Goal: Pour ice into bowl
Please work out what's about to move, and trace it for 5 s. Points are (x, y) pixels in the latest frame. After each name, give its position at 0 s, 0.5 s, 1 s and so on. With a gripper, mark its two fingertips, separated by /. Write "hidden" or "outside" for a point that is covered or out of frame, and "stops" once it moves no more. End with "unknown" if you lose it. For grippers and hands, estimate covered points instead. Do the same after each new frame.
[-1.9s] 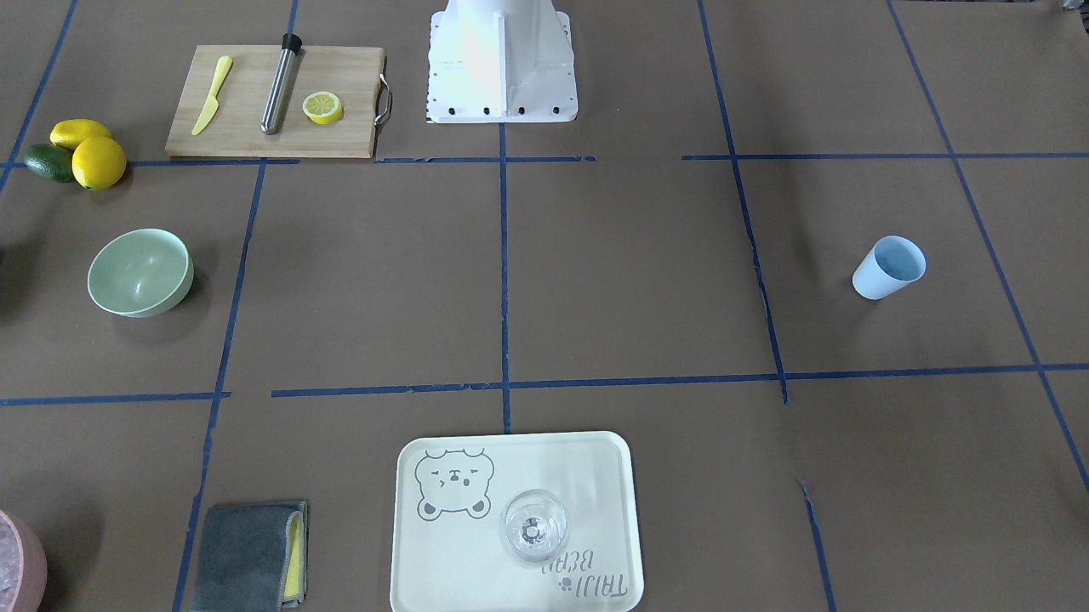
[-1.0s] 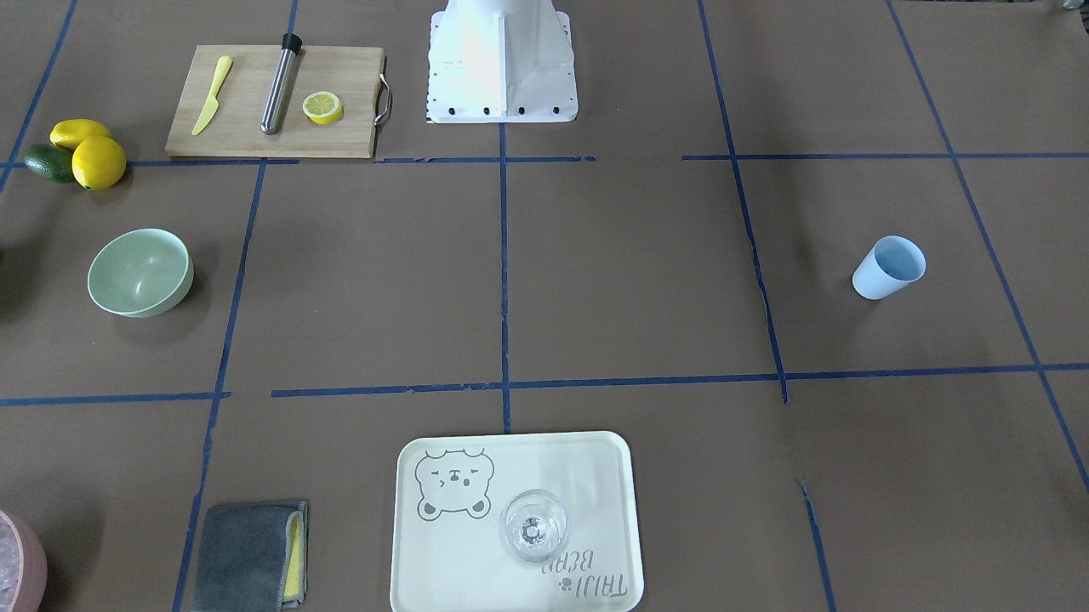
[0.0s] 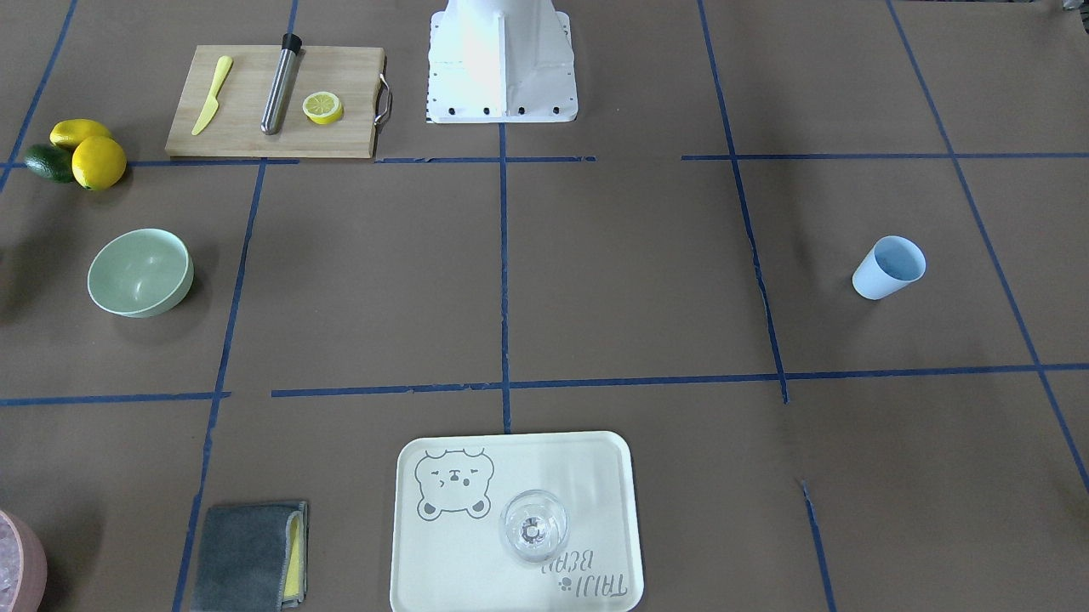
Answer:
green bowl: (140, 274) (140, 274) (140, 274) (140, 274) (248, 269) (357, 263) (466, 258) (530, 262) (593, 266) (640, 269) (640, 269)
robot's right gripper: outside (38, 271)/outside (116, 286)/(59, 315) (134, 297)/(91, 317) (127, 310)/(124, 312) (235, 320)/(233, 321) (419, 296)/(416, 297) (548, 283)/(545, 284) (603, 283)/(600, 284) (619, 282)/(589, 287) (555, 327)/(488, 341)

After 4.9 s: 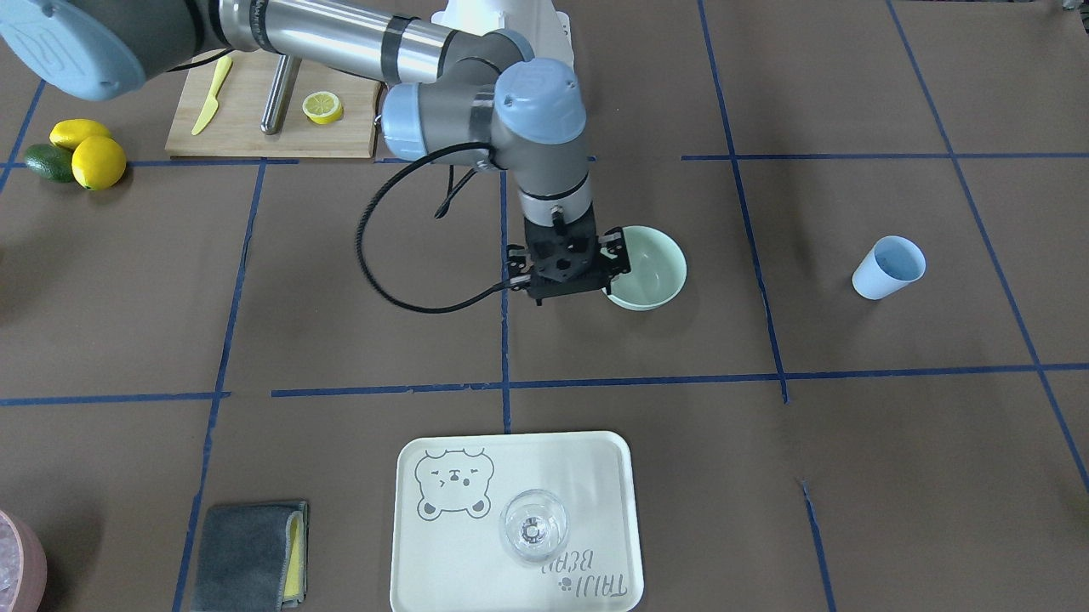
robot's left gripper: outside outside outside outside outside/(1041, 213) (1038, 216)/(972, 196) (990, 217)/(927, 202) (940, 223)/(883, 216) (911, 245)/(856, 245) (908, 257)/(853, 259) (917, 266)/(863, 270)
robot's right gripper: (584, 314)/(520, 325) (348, 382)/(274, 412) outside outside outside outside outside stops

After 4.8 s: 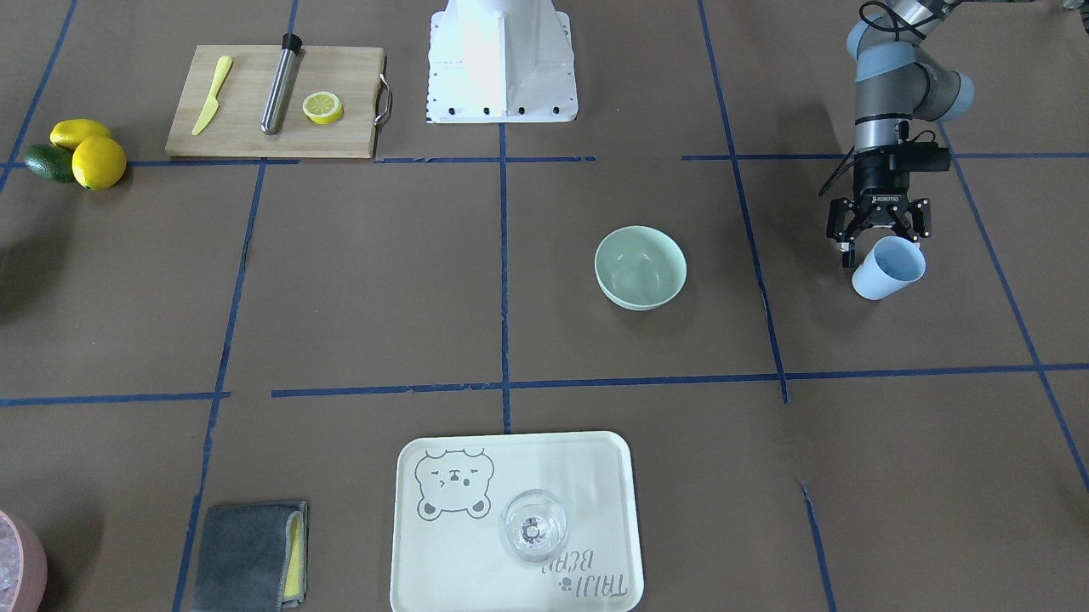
light blue cup: (888, 267) (889, 269) (889, 271) (881, 267) (846, 247) (801, 252) (749, 272) (725, 272) (712, 264) (698, 257) (693, 254)
robot's left gripper: (906, 262)/(852, 265) (921, 274)/(867, 279) (910, 285)/(859, 289) (897, 288)/(858, 290) (866, 276)/(819, 271) (814, 284)/(765, 278) (774, 307)/(730, 306) (754, 306)/(723, 307) (739, 296)/(723, 300) (710, 283)/(706, 289) (698, 278)/(700, 284)

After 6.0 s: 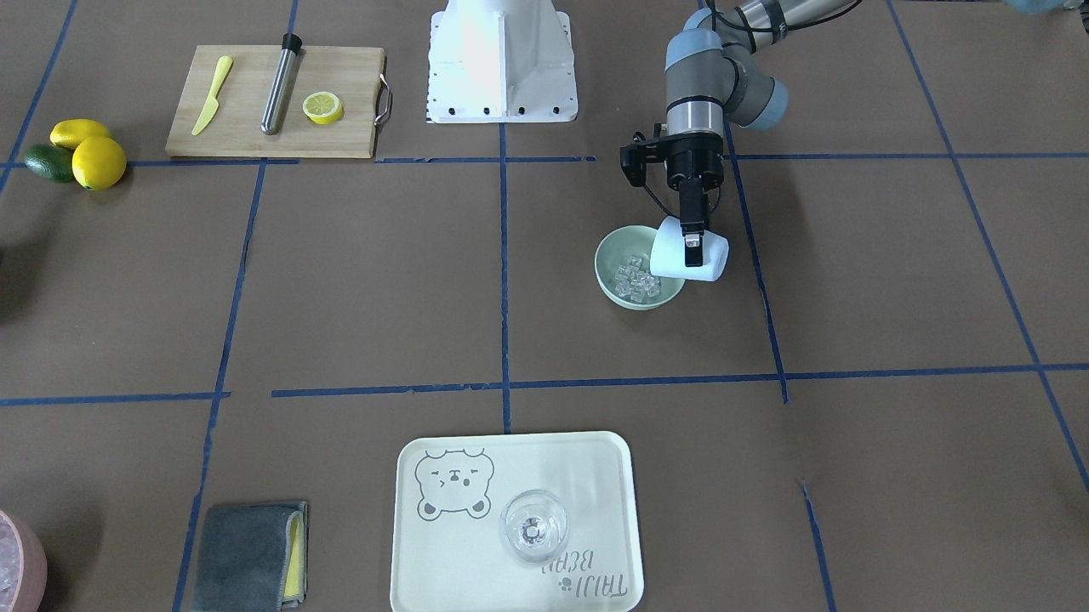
light blue cup: (689, 252) (691, 242) (694, 232) (696, 223) (673, 193) (687, 189) (720, 201) (753, 213) (799, 230) (852, 249) (905, 268)
robot's left gripper: (696, 277)/(702, 283) (691, 274)/(703, 280) (694, 260)/(699, 272) (713, 245)/(689, 258) (699, 235)/(650, 231) (669, 223)/(619, 207) (686, 230)/(638, 213) (721, 250)/(681, 231) (864, 268)/(820, 259) (929, 287)/(886, 286) (935, 294)/(895, 296)

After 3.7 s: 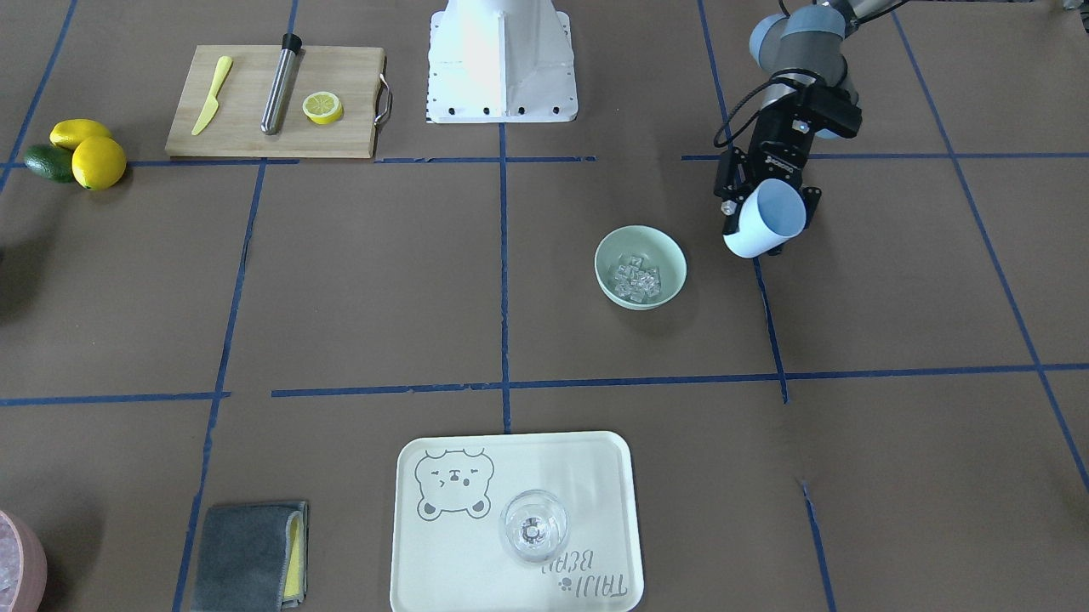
light blue cup: (766, 218) (818, 237) (871, 256) (924, 275) (917, 275) (910, 274) (903, 274) (897, 274) stops
robot's left gripper: (772, 259)/(731, 243) (902, 276)/(857, 271) (933, 291)/(891, 291) (937, 295)/(898, 297) (936, 295)/(898, 298) (919, 292)/(880, 293) (922, 285)/(869, 286) (921, 274)/(863, 272) (979, 278)/(909, 271) outside/(1010, 271) outside

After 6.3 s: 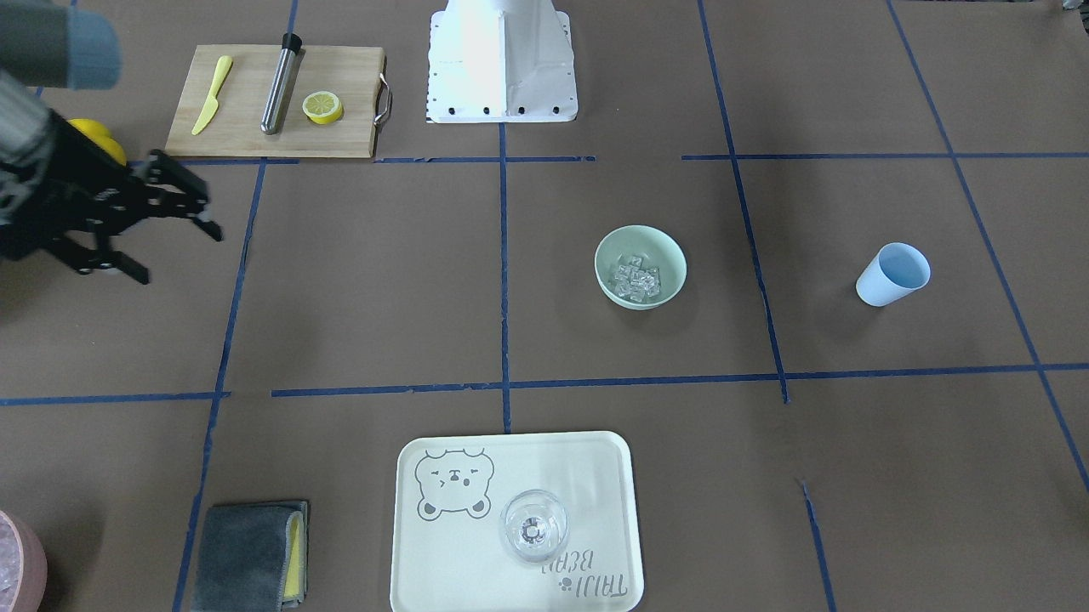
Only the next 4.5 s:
green bowl: (640, 269) (640, 269) (640, 269) (640, 269) (640, 269) (640, 271) (642, 277) (444, 287) (291, 283) (163, 270)
ice cubes: (635, 279) (635, 279) (635, 279) (635, 279) (635, 279) (636, 281) (640, 286) (453, 293) (306, 287) (182, 274)
robot's right gripper: (259, 258)/(193, 296) (469, 231)/(402, 257) (607, 244)/(543, 258) (623, 275)/(574, 282) (608, 274)/(586, 278) (615, 273)/(612, 274) (578, 299)/(575, 299) (389, 319)/(386, 320) (181, 312)/(178, 314) (108, 308)/(105, 309)

